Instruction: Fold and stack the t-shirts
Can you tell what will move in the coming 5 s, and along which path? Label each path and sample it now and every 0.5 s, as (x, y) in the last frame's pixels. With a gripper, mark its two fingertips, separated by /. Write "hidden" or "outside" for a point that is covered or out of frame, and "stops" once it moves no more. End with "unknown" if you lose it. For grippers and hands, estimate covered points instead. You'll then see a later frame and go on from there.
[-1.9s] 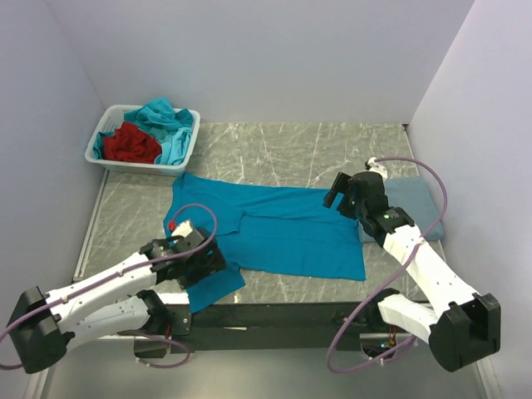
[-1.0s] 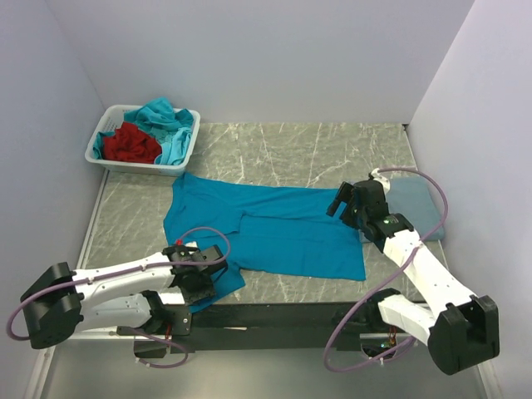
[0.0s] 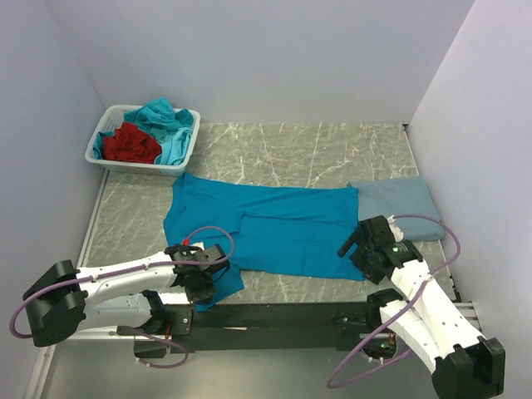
teal blue t-shirt: (260, 233) (260, 233) (260, 232) (262, 228) (261, 223) (260, 218) stops
robot's left gripper: (207, 302)/(207, 302) (205, 296)/(205, 296) (205, 285)/(205, 285) (207, 260)/(207, 260) (206, 235)/(206, 234) (205, 217)/(205, 217) (203, 204)/(203, 204) (204, 200)/(204, 200) (190, 195)/(216, 184) (208, 222)/(232, 209) (213, 221)/(236, 208)
robot's right gripper: (341, 256)/(363, 274) (342, 267)/(358, 284) (347, 271)/(348, 271) (347, 266)/(347, 266) (346, 247)/(346, 247) (349, 232)/(349, 232) (349, 224)/(349, 224) (349, 220)/(349, 220) (343, 201)/(364, 214) (335, 206)/(357, 219) (339, 204)/(362, 218)

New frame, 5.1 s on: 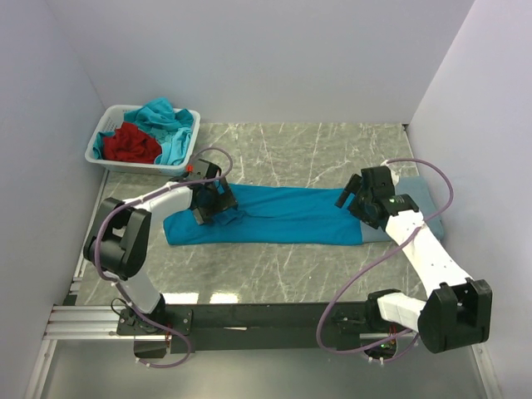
teal blue t-shirt: (260, 214) (260, 214) (260, 214) (261, 214) (266, 210) (283, 217) (272, 205) (273, 198) stops
robot's left gripper: (213, 221)/(236, 208) (219, 195)/(242, 184) (217, 186)/(240, 175) (209, 206)/(231, 193) (223, 189)/(244, 177) (257, 167)/(278, 158) (268, 153)/(286, 142) (276, 146)/(291, 135) (277, 121)/(297, 114) (249, 216)/(272, 210) (235, 267)/(257, 259)
robot's right gripper: (339, 204)/(362, 218) (343, 205)/(367, 219) (340, 199)/(364, 212) (303, 191)/(326, 199) (304, 205)/(326, 212) (281, 244)/(304, 247) (249, 258)/(271, 257) (250, 244)/(275, 243) (287, 220)/(314, 226) (309, 241)/(334, 248) (300, 250)/(321, 256)

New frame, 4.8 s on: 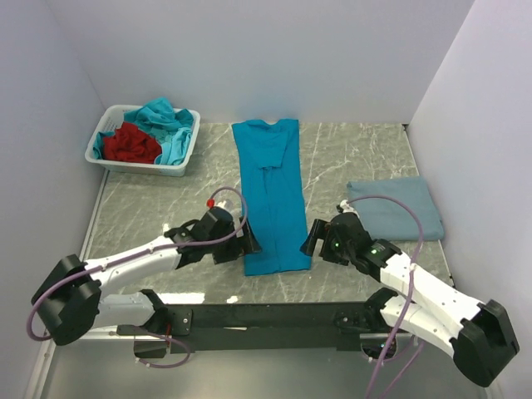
teal blue t-shirt: (273, 198) (273, 198) (273, 198) (271, 200) (270, 200) (270, 195) (269, 181) (269, 175) stops
robot's left gripper: (237, 257)/(261, 249) (242, 273)/(252, 269) (248, 271)/(248, 271) (246, 271)/(246, 271) (243, 277)/(243, 277) (252, 254)/(252, 254) (249, 210)/(249, 210) (245, 184)/(245, 184) (245, 174)/(245, 174) (246, 177)/(246, 177) (236, 178)/(255, 169)
robot's right gripper: (301, 248)/(325, 255) (301, 253)/(320, 258) (301, 261)/(313, 264) (304, 268)/(304, 268) (304, 274)/(304, 274) (301, 249)/(301, 249) (300, 211)/(300, 211) (299, 187)/(299, 187) (298, 179)/(298, 179) (295, 179)/(295, 179) (286, 169)/(303, 178)

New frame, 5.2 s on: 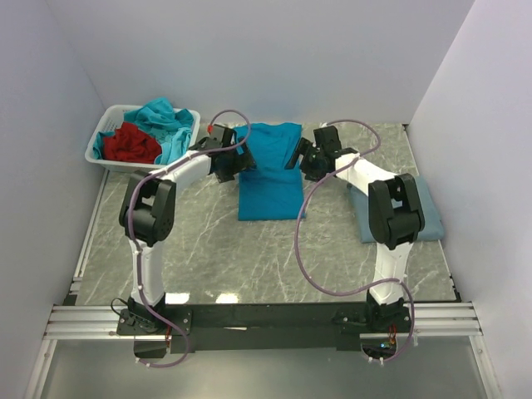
teal blue t-shirt: (269, 171) (269, 171) (268, 169) (268, 169) (268, 169) (268, 169) (268, 169) (268, 171) (267, 192) (266, 203) (264, 187)
robot's left gripper: (235, 178)/(256, 167) (218, 195)/(241, 183) (211, 222)/(233, 208) (214, 221)/(236, 208) (231, 215)/(243, 209) (238, 214)/(238, 214) (238, 213)/(238, 213) (238, 214)/(238, 214) (236, 252)/(236, 252) (234, 243)/(234, 243) (228, 195)/(228, 195)
robot's right gripper: (286, 168)/(305, 177) (255, 183)/(274, 188) (236, 169)/(253, 174) (243, 154)/(261, 159) (287, 188)/(307, 195) (292, 201)/(311, 208) (291, 208)/(301, 212) (293, 215)/(293, 215) (299, 245)/(299, 245) (304, 235)/(304, 235) (300, 202)/(300, 202)

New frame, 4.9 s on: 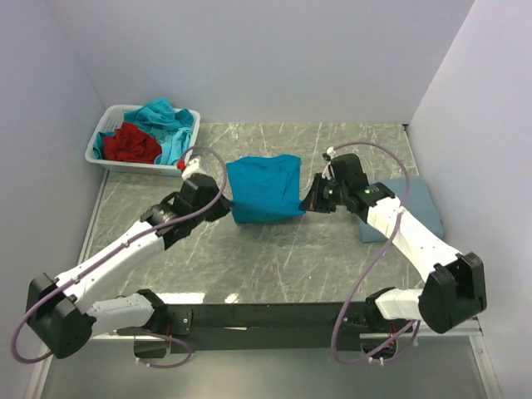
teal blue t-shirt: (264, 188) (264, 186) (263, 183) (263, 181) (263, 180) (263, 180) (263, 180) (261, 180) (260, 190) (285, 222) (330, 219)
robot's left gripper: (231, 203)/(231, 203) (225, 174)/(225, 174) (226, 158)/(226, 158) (229, 153)/(229, 153) (223, 148)/(236, 142) (214, 152)/(235, 142) (197, 188)/(218, 174) (192, 210)/(214, 195) (189, 209)/(211, 194) stops
robot's right gripper: (300, 207)/(300, 207) (297, 185)/(297, 185) (296, 173)/(296, 173) (294, 166)/(294, 166) (288, 149)/(298, 156) (288, 154)/(305, 160) (277, 171)/(297, 173) (274, 178)/(292, 177) (276, 183)/(276, 183) (311, 220)/(311, 220) (351, 212)/(352, 212)

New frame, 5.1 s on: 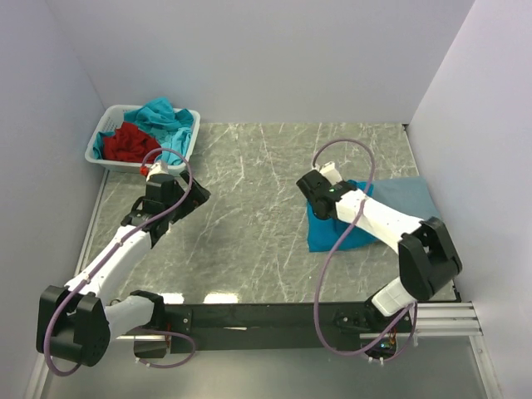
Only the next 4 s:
teal blue t-shirt: (342, 217) (368, 209) (382, 204) (387, 203) (388, 204) (392, 207) stops
robot's left gripper: (187, 208)/(208, 193) (187, 208)/(208, 193) (186, 207)/(208, 192) (187, 207)/(208, 192) (187, 208)/(208, 193) (187, 208)/(208, 193) (185, 208)/(207, 193) (175, 201)/(197, 183) (163, 213)/(183, 193)
robot's right gripper: (356, 208)/(357, 207) (374, 196)/(375, 196) (387, 188)/(388, 187) (398, 187)/(399, 187) (397, 184)/(399, 183) (386, 194)/(412, 189) (388, 182)/(416, 183) (352, 163)/(380, 167) (322, 188)/(345, 191)

